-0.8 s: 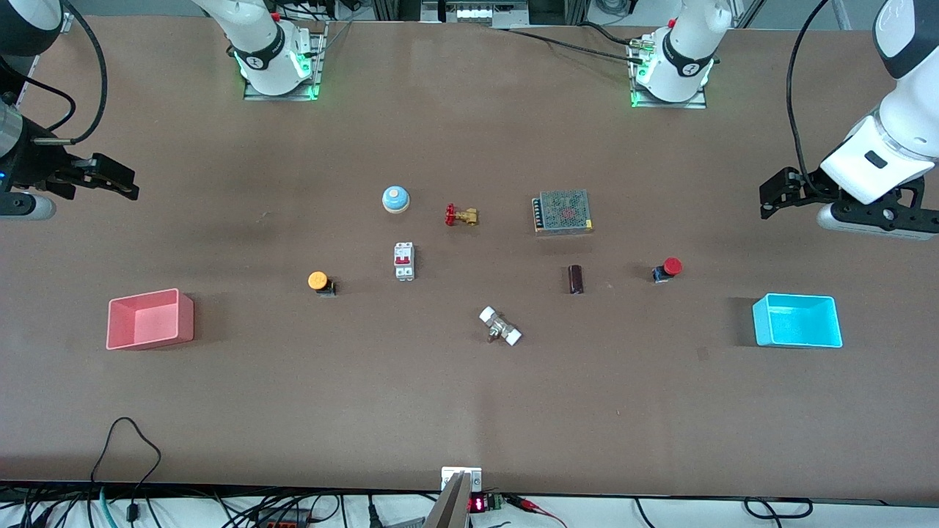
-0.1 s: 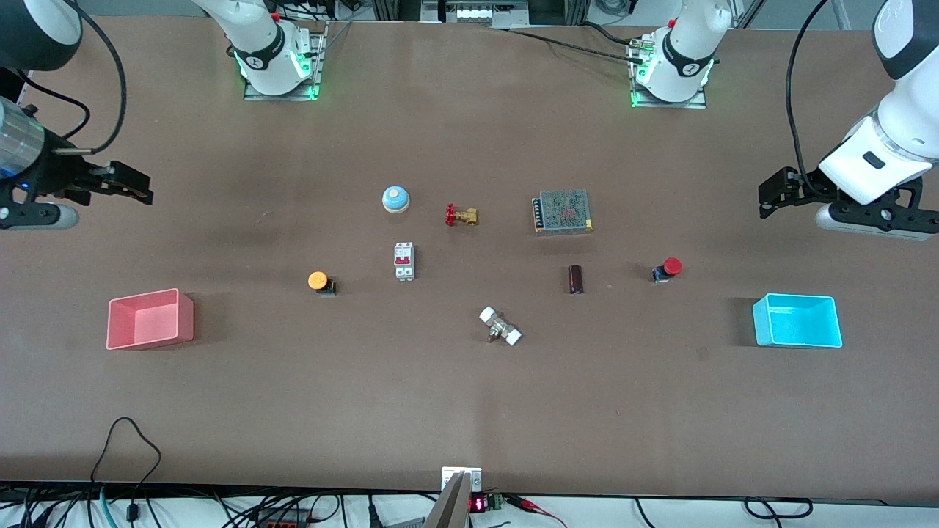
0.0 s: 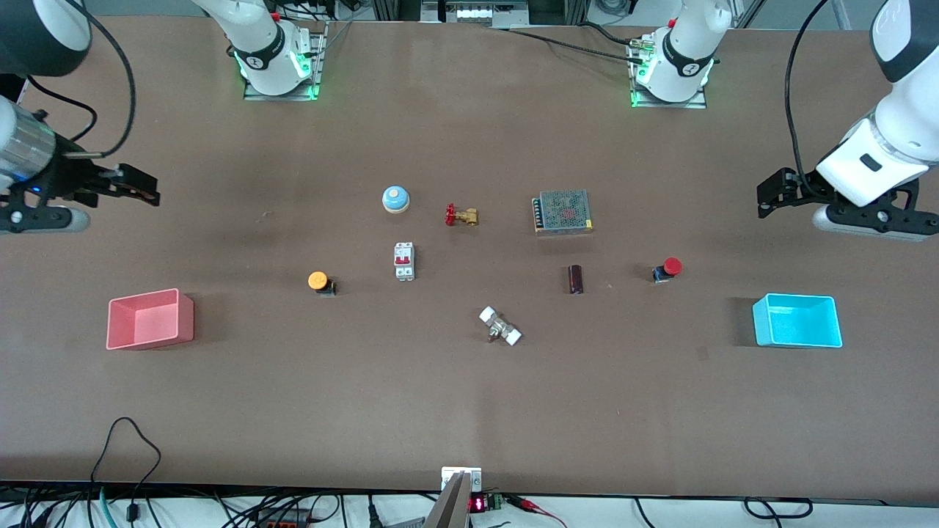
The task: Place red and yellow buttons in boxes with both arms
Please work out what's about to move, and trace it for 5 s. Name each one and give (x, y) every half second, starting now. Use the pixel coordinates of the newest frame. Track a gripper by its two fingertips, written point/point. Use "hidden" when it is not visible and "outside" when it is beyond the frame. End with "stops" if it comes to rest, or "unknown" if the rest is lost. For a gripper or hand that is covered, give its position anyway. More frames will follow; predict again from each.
yellow push button: (321, 283) (321, 283) (321, 283) (321, 283) (321, 283) (321, 283) (321, 283) (278, 283) (194, 284) (149, 293) (142, 310)
robot's left gripper: (761, 213)/(819, 221) (713, 245)/(761, 249) (674, 275)/(715, 277) (653, 273)/(692, 275) (655, 273)/(677, 274) (669, 277)/(688, 278) (759, 289)/(783, 290) (802, 315)/(824, 316) (787, 318)/(806, 319) (779, 318)/(813, 320) (798, 307)/(846, 312)
robot's right gripper: (101, 203)/(157, 201) (183, 244)/(233, 241) (251, 271)/(295, 266) (285, 280)/(326, 275) (297, 286)/(336, 281) (300, 285)/(339, 279) (308, 287)/(335, 282) (313, 288)/(329, 285) (211, 289)/(230, 285) (124, 298)/(143, 293) (121, 324)/(138, 318)

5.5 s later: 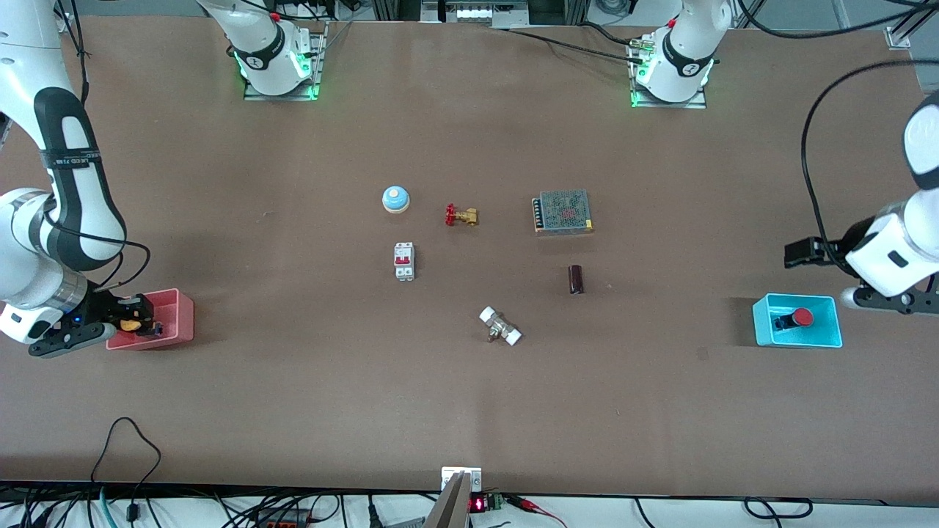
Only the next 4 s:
robot's left gripper: (788, 264)/(843, 268) (791, 246)/(850, 251) (773, 206)/(835, 211) (774, 205)/(835, 210) (773, 205)/(833, 209) stops
robot's right gripper: (135, 329)/(151, 323) (137, 331)/(157, 325) (127, 333)/(161, 322) (116, 302)/(158, 289) (76, 228)/(134, 219) (85, 189)/(146, 181) (90, 193)/(150, 186) stops

